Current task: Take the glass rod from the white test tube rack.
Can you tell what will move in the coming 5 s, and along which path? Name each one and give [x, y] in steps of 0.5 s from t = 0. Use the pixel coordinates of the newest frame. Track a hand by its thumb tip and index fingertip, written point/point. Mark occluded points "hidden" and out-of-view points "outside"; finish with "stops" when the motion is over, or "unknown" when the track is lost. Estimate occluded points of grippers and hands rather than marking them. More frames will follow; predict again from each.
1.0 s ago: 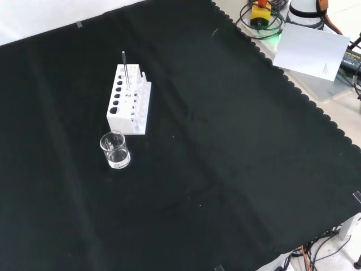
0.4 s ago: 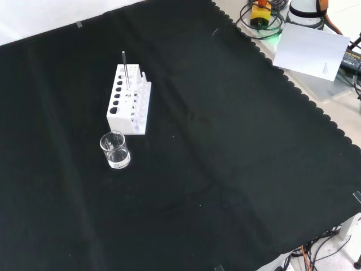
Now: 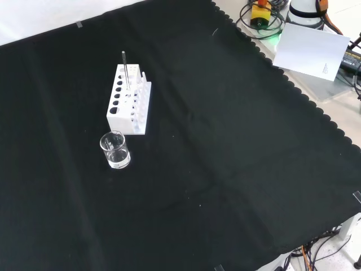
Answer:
white robot hand: outside outside outside outside [141, 10]/[109, 3] [130, 19]/[100, 13] [126, 41]/[98, 38] [125, 51]/[99, 50] [132, 56]/[107, 54] [136, 61]/[113, 60] [135, 63]/[117, 63]

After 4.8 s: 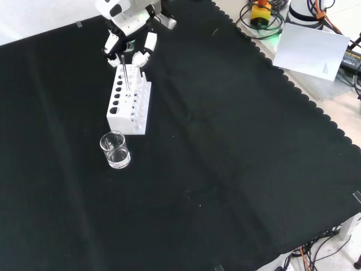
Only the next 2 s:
glass rod: [126, 82] [127, 82] [127, 81] [125, 71] [124, 59]
white robot hand: [136, 63]/[116, 64] [133, 62]/[118, 62] [129, 60]/[121, 61] [131, 51]/[121, 50] [130, 38]/[120, 37]

